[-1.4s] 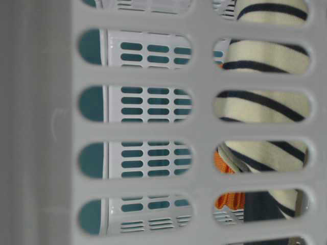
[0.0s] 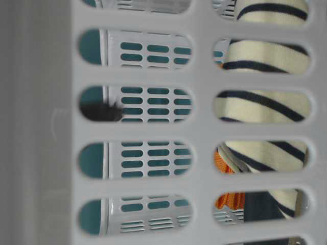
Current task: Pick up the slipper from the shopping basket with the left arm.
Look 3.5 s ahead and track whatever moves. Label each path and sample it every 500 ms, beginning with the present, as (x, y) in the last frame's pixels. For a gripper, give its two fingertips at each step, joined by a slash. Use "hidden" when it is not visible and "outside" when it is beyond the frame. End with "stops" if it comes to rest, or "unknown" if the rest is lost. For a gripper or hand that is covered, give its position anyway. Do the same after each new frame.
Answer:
cream and navy striped slipper: (267, 128) (268, 128) (271, 129) (113, 119) (87, 132) (62, 145) (70, 153) (71, 153)
black robot gripper: (123, 113)/(118, 131) (249, 113)/(241, 131) (273, 113)/(265, 128) (98, 103)/(99, 114) (74, 113)/(75, 124) (52, 125)/(53, 135) (61, 130)/(62, 140) (61, 130)/(62, 140)

